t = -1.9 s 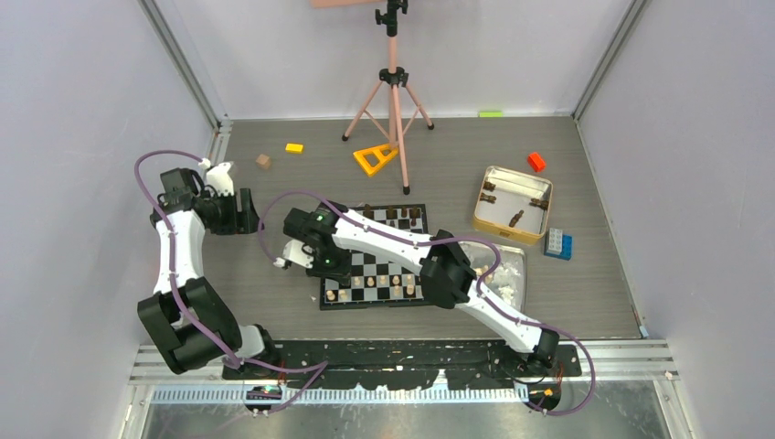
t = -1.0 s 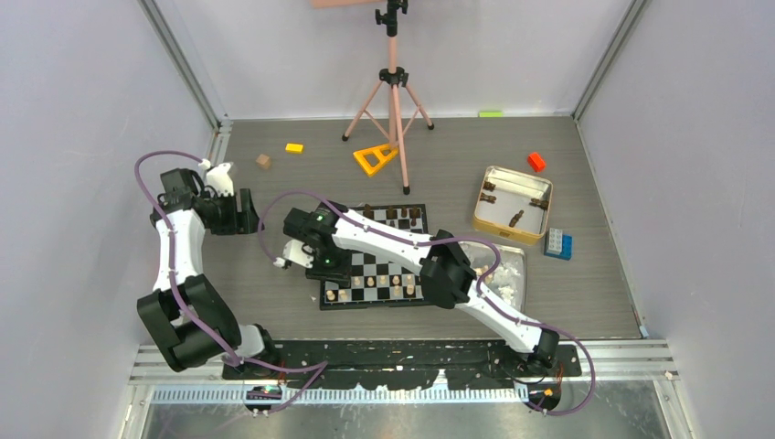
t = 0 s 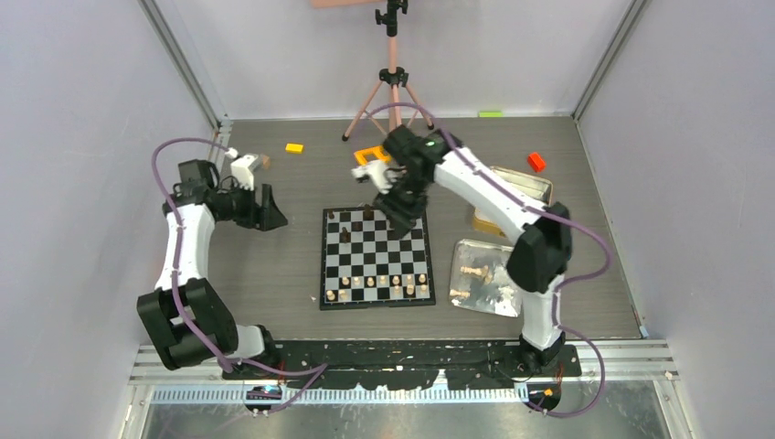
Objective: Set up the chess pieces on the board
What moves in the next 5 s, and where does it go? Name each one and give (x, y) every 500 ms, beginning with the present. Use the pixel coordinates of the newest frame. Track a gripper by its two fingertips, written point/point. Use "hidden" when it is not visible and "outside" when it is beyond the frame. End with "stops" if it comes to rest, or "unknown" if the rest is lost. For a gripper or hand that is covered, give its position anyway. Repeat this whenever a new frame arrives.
light wooden pawn: (488, 274) (488, 274) (488, 274) (488, 274) (488, 274) (489, 275) (501, 273) (444, 244) (367, 249) (333, 270) (332, 280)
robot's left gripper: (269, 215)/(287, 220) (305, 214)/(320, 225) (305, 215)/(320, 226) (305, 215)/(320, 225) (304, 215)/(320, 225) (304, 215)/(319, 226) (304, 215)/(319, 226) (293, 213)/(312, 223) (241, 221)/(264, 218) (233, 223)/(256, 219) (234, 223)/(256, 219)
robot's right gripper: (400, 237)/(406, 227) (480, 262)/(490, 255) (488, 279)/(497, 273) (487, 276)/(494, 271) (488, 278)/(494, 273) (490, 277)/(493, 275) (500, 273)/(502, 271) (444, 240)/(445, 238) (353, 243)/(353, 240) (333, 272)/(334, 269) (334, 281)/(334, 279)

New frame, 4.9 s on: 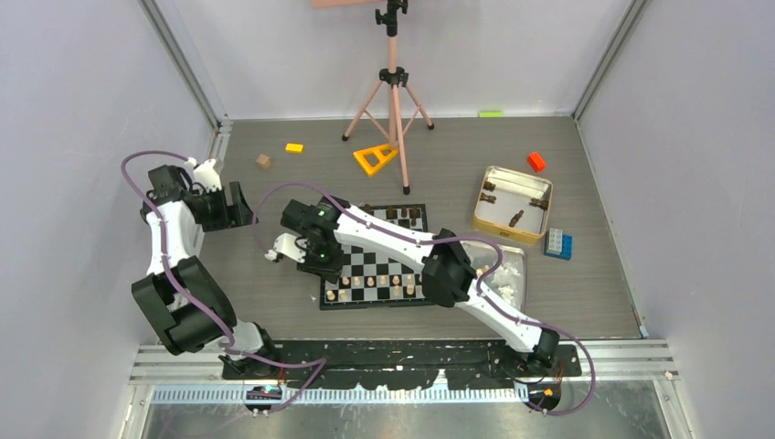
tall light wooden chess piece: (475, 272) (475, 272) (475, 272) (475, 272) (475, 272) (475, 272) (475, 272) (475, 272) (475, 274) (482, 275) (491, 268)
robot's left gripper: (233, 223)/(256, 219) (235, 224)/(257, 219) (235, 224)/(258, 220) (236, 224)/(258, 219) (237, 223)/(259, 219) (255, 214)/(273, 214) (310, 210)/(325, 222) (333, 216)/(345, 231) (356, 220)/(367, 238) (409, 226)/(417, 242) (450, 244)/(457, 261)
robot's right gripper: (334, 281)/(334, 278) (332, 284)/(332, 281) (332, 284)/(332, 282) (332, 285)/(332, 278) (332, 282)/(334, 266) (387, 246)/(394, 229) (472, 261)/(484, 251) (482, 267)/(490, 260) (484, 271)/(489, 268) (488, 268)/(491, 266) (489, 257)/(492, 256)

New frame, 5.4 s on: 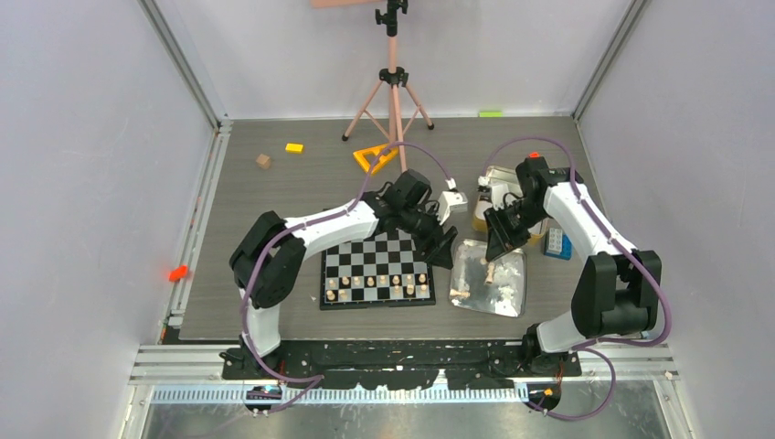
light wooden chess piece: hidden (468, 258) (428, 248) (385, 258) (362, 280) (357, 292) stops
robot's left gripper: (447, 249)/(453, 266) (410, 244)/(417, 266) (331, 213)/(347, 231) (274, 210)/(297, 218) (249, 213)/(274, 214) stops
robot's right gripper: (488, 259)/(491, 258) (480, 252)/(483, 250) (437, 240)/(438, 237) (388, 256)/(389, 253) (366, 279)/(367, 275) (360, 289)/(360, 285) stops

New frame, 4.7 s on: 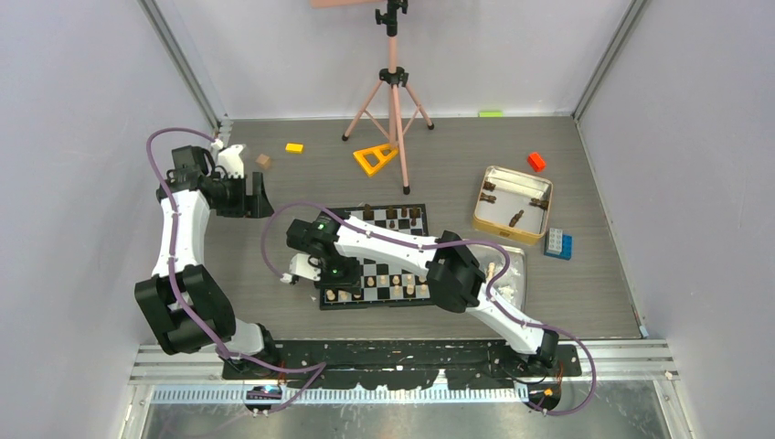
robot's left gripper: (248, 211)/(273, 211) (248, 211)/(273, 211) (258, 205)/(280, 206) (275, 196)/(299, 201) (268, 180)/(295, 189) (276, 185)/(302, 194) (319, 206)/(340, 223) (337, 231)/(351, 243) (341, 235)/(350, 242) stops
robot's right gripper: (358, 293)/(358, 289) (358, 298)/(358, 285) (381, 272)/(383, 255) (480, 252)/(495, 244) (486, 267)/(501, 262) (488, 273)/(497, 270) (492, 263)/(492, 263) stops

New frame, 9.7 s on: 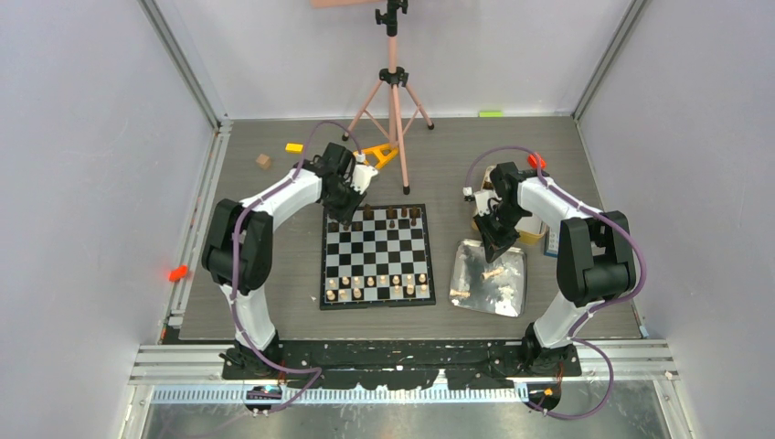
tall light wooden chess piece: (493, 273) (493, 273) (493, 273) (492, 274) (492, 275) (499, 275) (505, 273) (505, 276) (505, 278) (505, 280) (470, 244)
robot's left gripper: (347, 221)/(349, 223) (342, 219)/(351, 226) (341, 206)/(358, 220) (330, 195)/(354, 216) (318, 198)/(344, 219) (319, 198)/(345, 220) (340, 204)/(360, 224) (345, 206)/(365, 228) (345, 207)/(365, 228) (347, 208)/(366, 229) (384, 209)/(397, 220)
robot's right gripper: (489, 260)/(489, 260) (489, 261)/(489, 261) (494, 265)/(500, 262) (500, 281)/(511, 269) (500, 278)/(507, 267) (494, 276)/(496, 273) (493, 267)/(494, 265) (497, 276)/(505, 266) (505, 286)/(513, 277) (511, 283)/(514, 281) (472, 237)/(474, 234)

